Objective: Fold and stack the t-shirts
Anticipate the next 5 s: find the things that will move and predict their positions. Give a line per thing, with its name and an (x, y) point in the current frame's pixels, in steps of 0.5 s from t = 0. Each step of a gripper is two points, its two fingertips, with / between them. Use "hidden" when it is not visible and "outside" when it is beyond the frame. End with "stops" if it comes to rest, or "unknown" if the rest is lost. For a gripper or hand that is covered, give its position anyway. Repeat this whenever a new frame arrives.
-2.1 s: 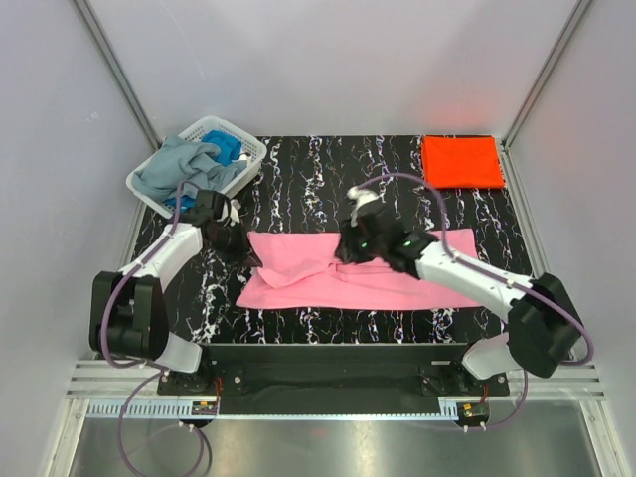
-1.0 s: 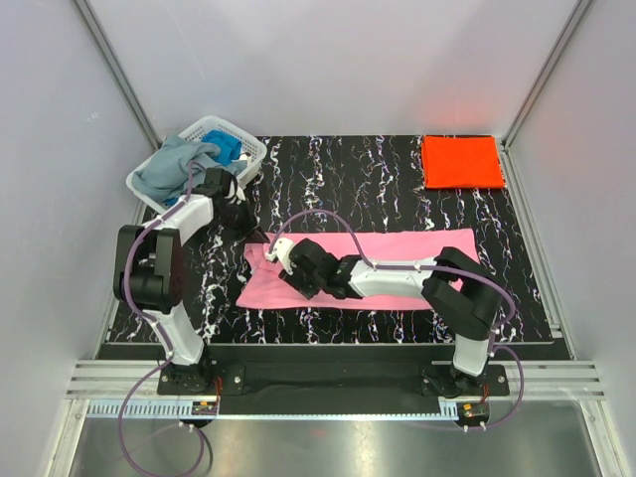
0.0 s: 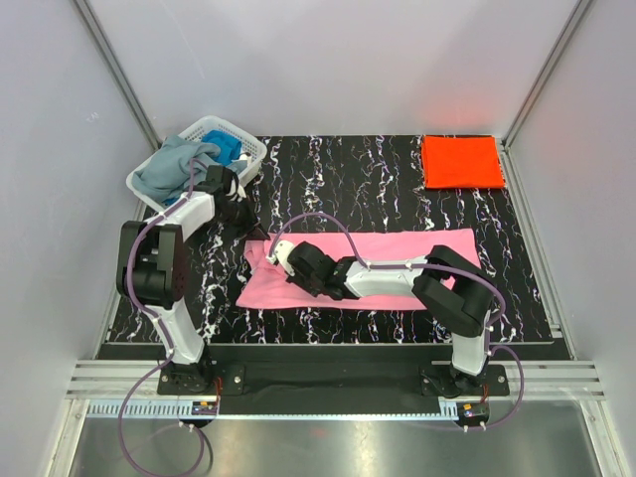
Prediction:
robot's left gripper: (269, 238)/(269, 238) (266, 237)/(266, 237) (265, 249)/(265, 249) (267, 244)/(267, 244) (267, 244)/(267, 244) (267, 244)/(267, 244) (267, 241)/(267, 241) (271, 271)/(271, 271) (266, 291)/(266, 291) (266, 274)/(269, 272) (253, 256)/(263, 251)
robot's right gripper: (307, 280)/(307, 280) (304, 272)/(304, 272) (306, 275)/(308, 272) (301, 284)/(304, 278) (300, 286)/(304, 281) (302, 281)/(302, 281) (306, 272)/(306, 272) (322, 287)/(322, 287) (325, 296)/(325, 296) (322, 273)/(322, 273) (322, 272)/(322, 272)

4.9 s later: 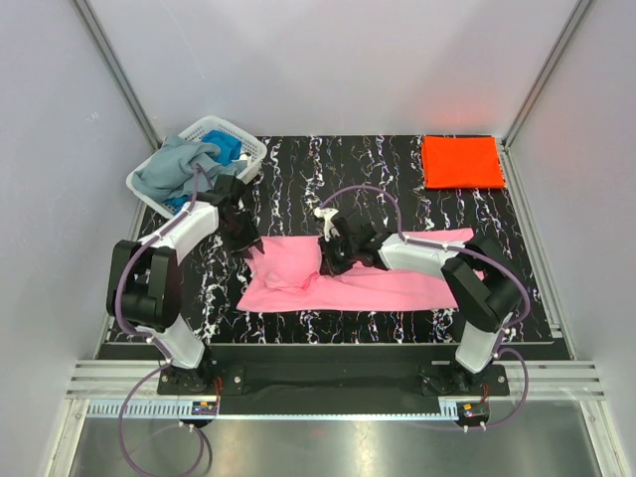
robot's left gripper: (253, 257)/(263, 252) (252, 279)/(269, 273) (264, 288)/(279, 282) (257, 282)/(270, 276) (261, 294)/(263, 293) (272, 253)/(276, 251) (261, 258)/(271, 254) (263, 274)/(275, 269) (273, 260)/(283, 258) (276, 260)/(283, 259) (276, 267)/(285, 266)
robot's right gripper: (322, 272)/(322, 272) (324, 269)/(324, 269) (322, 269)/(322, 269) (325, 271)/(325, 271) (327, 272)/(327, 272) (327, 267)/(327, 267) (329, 257)/(334, 256) (328, 273)/(336, 269) (323, 272)/(331, 266) (319, 270)/(326, 265) (319, 273)/(325, 268)

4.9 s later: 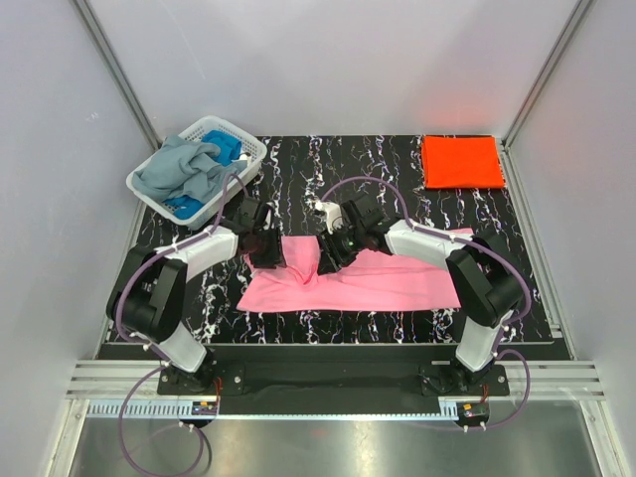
robot's left gripper: (276, 266)/(285, 265) (277, 265)/(285, 264) (281, 265)/(281, 265) (271, 270)/(271, 270) (271, 287)/(271, 287) (264, 282)/(272, 280) (272, 273)/(285, 269) (277, 275)/(281, 274) (275, 294)/(275, 294) (263, 306)/(271, 303) (266, 267)/(279, 262)
robot's right gripper: (319, 273)/(325, 268) (317, 274)/(323, 268) (320, 272)/(320, 272) (329, 283)/(329, 283) (329, 286)/(329, 286) (328, 286)/(328, 286) (332, 293)/(336, 291) (329, 283)/(332, 281) (327, 279)/(330, 278) (326, 280)/(330, 278) (323, 269)/(326, 268)

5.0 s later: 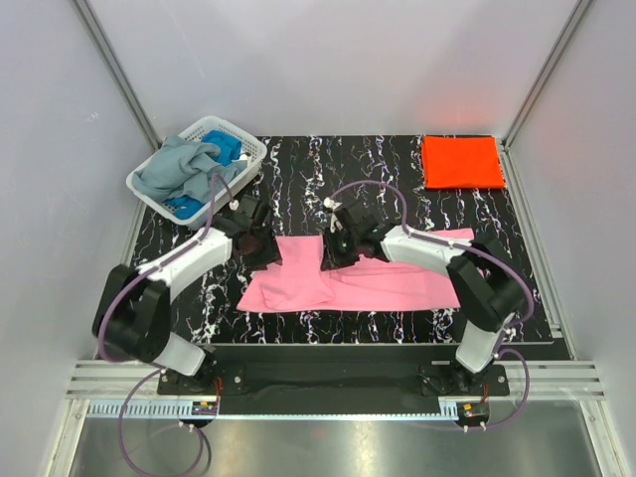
pink t-shirt: (363, 272) (362, 271) (362, 270) (365, 266) (388, 255) (392, 254) (395, 254) (398, 242) (395, 237) stops
robot's left gripper: (266, 267)/(279, 262) (257, 260)/(270, 256) (261, 249)/(275, 245) (264, 244)/(277, 240) (302, 197)/(315, 192) (320, 176)/(326, 174) (323, 227)/(323, 227) (325, 204)/(325, 204) (322, 177)/(328, 173) (393, 234)/(398, 234) (394, 284)/(399, 284)
robot's right gripper: (323, 269)/(326, 268) (339, 261)/(344, 261) (423, 241)/(426, 242) (457, 252)/(459, 253) (459, 236)/(463, 240) (448, 221)/(453, 225) (447, 215)/(452, 219) (446, 211)/(451, 216) (443, 213)/(448, 218) (455, 203)/(460, 207) (459, 205)/(464, 209)

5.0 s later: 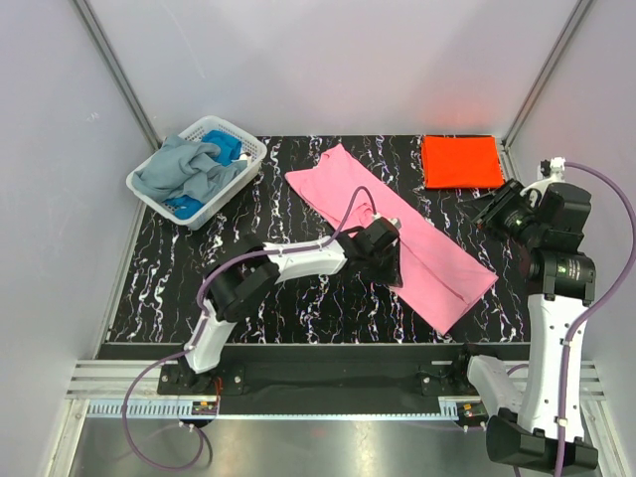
pink t-shirt: (394, 236) (394, 236) (389, 238) (362, 251) (356, 254) (356, 254) (352, 246) (349, 234) stops
robot's left gripper: (396, 283)/(401, 284) (393, 279)/(399, 279) (389, 280)/(394, 281) (337, 289)/(344, 289) (298, 244)/(307, 242) (314, 196)/(321, 195) (315, 188)/(321, 187) (327, 174)/(331, 170) (316, 188)/(323, 186) (366, 299)/(373, 299) (357, 301)/(365, 302)
robot's right gripper: (459, 204)/(464, 209) (457, 207)/(463, 212) (455, 207)/(461, 211) (448, 211)/(453, 216) (442, 217)/(447, 221) (443, 209)/(447, 212) (437, 205)/(440, 208) (424, 213)/(428, 217) (391, 281)/(391, 281) (395, 305)/(395, 305) (396, 309)/(396, 309)

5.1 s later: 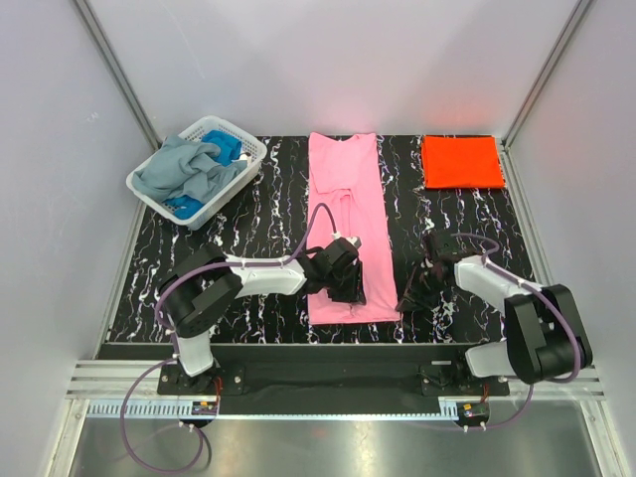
robot's left gripper: (357, 301)/(365, 302) (358, 304)/(367, 305) (356, 316)/(363, 317) (343, 297)/(352, 297) (301, 327)/(305, 326) (311, 310)/(313, 310) (312, 318)/(312, 318) (311, 310)/(316, 309) (306, 320)/(311, 320) stops
robot's right gripper: (397, 308)/(397, 308) (392, 302)/(392, 302) (396, 318)/(396, 318) (377, 295)/(377, 295) (342, 309)/(342, 309) (338, 310)/(338, 310) (339, 312)/(339, 312) (334, 300)/(334, 300) (350, 313)/(350, 313) (350, 313)/(350, 313) (353, 318)/(353, 318)

